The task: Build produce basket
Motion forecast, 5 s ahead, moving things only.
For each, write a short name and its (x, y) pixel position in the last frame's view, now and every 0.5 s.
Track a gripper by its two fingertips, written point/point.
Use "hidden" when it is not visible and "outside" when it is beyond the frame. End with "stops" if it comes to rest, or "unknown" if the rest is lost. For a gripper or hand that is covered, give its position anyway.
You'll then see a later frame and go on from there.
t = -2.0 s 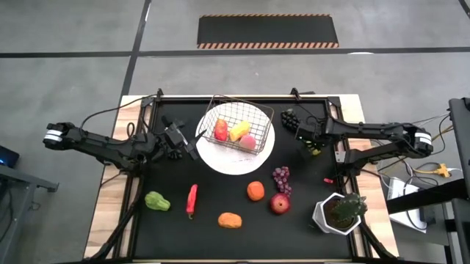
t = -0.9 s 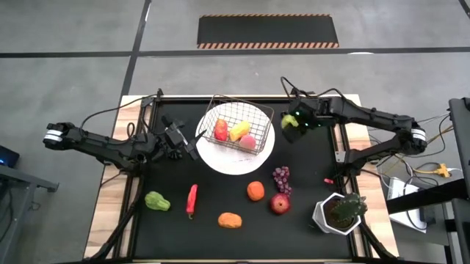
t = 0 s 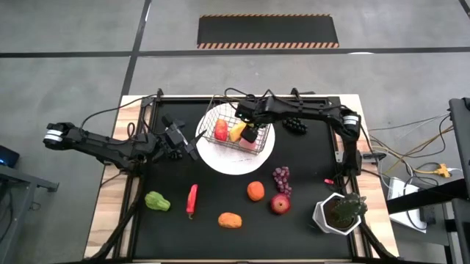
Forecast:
red chili pepper: (192, 200) (192, 200) (192, 200) (192, 200) (192, 200) (192, 200) (190, 201) (193, 200) (225, 170) (232, 122) (234, 119)
left gripper: (206, 130)/(186, 121) (206, 130)/(186, 121) (207, 131)/(186, 121) (207, 153)/(186, 144) (206, 184)/(186, 177) (199, 200)/(184, 196) (194, 200)/(187, 198) (196, 199)/(189, 197) (222, 173)/(224, 166) (230, 125)/(232, 118) (231, 123)/(234, 116)
right gripper: (250, 128)/(255, 115) (251, 134)/(256, 118) (255, 136)/(259, 118) (261, 139)/(264, 124) (267, 142)/(269, 133) (266, 144)/(266, 137) stops

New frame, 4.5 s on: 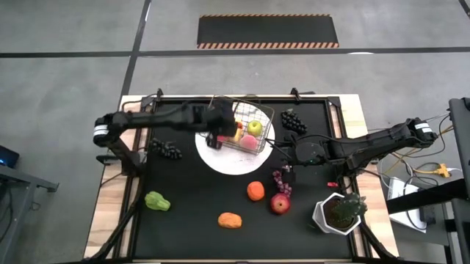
left gripper: (230, 125)/(232, 118) (231, 123)/(234, 116) (233, 121)/(235, 114) (231, 151)/(232, 135) (213, 187)/(215, 168) (181, 208)/(188, 189) (157, 212)/(167, 192) (152, 210)/(161, 192) (160, 204)/(165, 189) (177, 193)/(177, 179) (195, 182)/(189, 168)
right gripper: (269, 146)/(264, 139) (269, 146)/(265, 138) (269, 146)/(266, 137) (269, 146)/(266, 137) (269, 145)/(266, 138) (268, 145)/(266, 138) (268, 145)/(266, 138) (268, 145)/(266, 138) (267, 146)/(266, 139) (264, 148)/(266, 142) (260, 150)/(266, 144)

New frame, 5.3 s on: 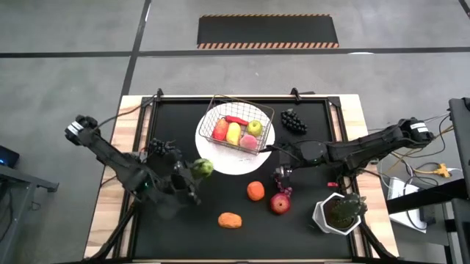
green chayote: (202, 169) (214, 162) (226, 155) (234, 153) (237, 155) (240, 152) (242, 132) (239, 115) (236, 112) (235, 115) (234, 116)
left gripper: (206, 176)/(196, 162) (216, 169)/(209, 155) (226, 161)/(222, 149) (234, 159)/(232, 146) (237, 161)/(234, 148) (235, 160)/(231, 145) (223, 155)/(218, 139) (211, 150)/(205, 134) stops
right gripper: (258, 152)/(266, 146) (251, 158)/(256, 145) (243, 164)/(246, 144) (237, 165)/(240, 142) (236, 163)/(239, 144) (239, 159)/(242, 144) (240, 139)/(244, 125) (236, 122)/(241, 108) (233, 120)/(238, 106) (232, 122)/(238, 107) (238, 128)/(243, 109)

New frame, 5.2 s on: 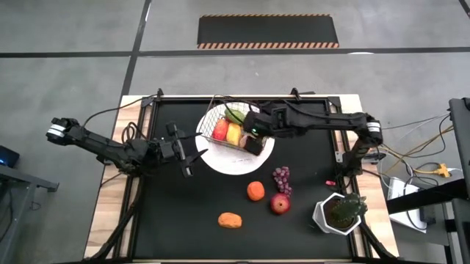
left gripper: (208, 149)/(202, 133) (208, 149)/(202, 133) (213, 158)/(209, 141) (229, 177)/(231, 161) (237, 195)/(243, 177) (241, 202)/(250, 184) (243, 204)/(252, 184) (249, 201)/(257, 182) (252, 200)/(259, 183) (252, 199)/(258, 182) (252, 194)/(258, 178)
right gripper: (242, 131)/(247, 111) (256, 160)/(260, 139) (267, 192)/(266, 171) (276, 205)/(271, 185) (277, 195)/(274, 172) (278, 191)/(275, 167) stops

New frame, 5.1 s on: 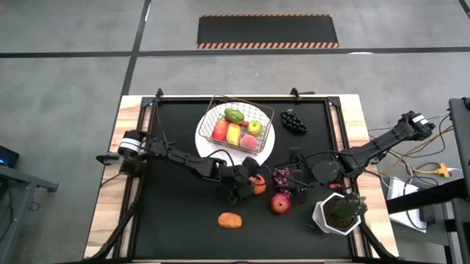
round orange: (256, 185) (246, 175) (244, 160) (245, 158) (245, 158) (245, 158) (245, 158) (244, 158) (251, 162) (256, 166) (253, 170)
left gripper: (252, 193)/(258, 177) (243, 183)/(248, 166) (242, 169)/(246, 152) (241, 169)/(248, 148) (241, 169)/(248, 148) (243, 169)/(248, 149) (244, 168)/(247, 150) (243, 166)/(246, 150) (250, 170)/(251, 154) (254, 174)/(255, 157) (250, 177)/(250, 160)
right gripper: (278, 191)/(274, 166) (278, 189)/(275, 166) (278, 189)/(275, 166) (278, 189)/(275, 166) (278, 189)/(275, 166) (278, 189)/(275, 166) (278, 189)/(275, 166) (278, 189)/(275, 166) (275, 189)/(273, 166) (272, 188)/(270, 165) (265, 183)/(265, 160)

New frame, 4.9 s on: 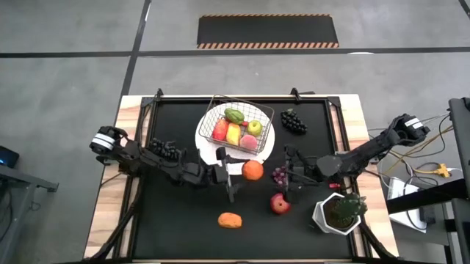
round orange: (253, 170) (253, 169) (252, 167) (248, 138) (238, 124) (227, 119) (220, 114) stops
left gripper: (250, 177)/(250, 161) (250, 177)/(250, 160) (250, 176)/(249, 157) (231, 164)/(223, 143) (216, 159)/(208, 137) (213, 157)/(205, 135) (213, 157)/(205, 135) (213, 157)/(205, 135) (213, 157)/(205, 135) (211, 148)/(193, 132) (206, 149)/(185, 146)
right gripper: (267, 184)/(267, 161) (256, 181)/(256, 159) (254, 176)/(256, 159) (247, 146)/(251, 130) (237, 132)/(241, 116) (226, 127)/(230, 112) (219, 122)/(223, 107) (220, 123)/(225, 104) (227, 125)/(232, 106) (250, 142)/(254, 123) (277, 156)/(280, 135)

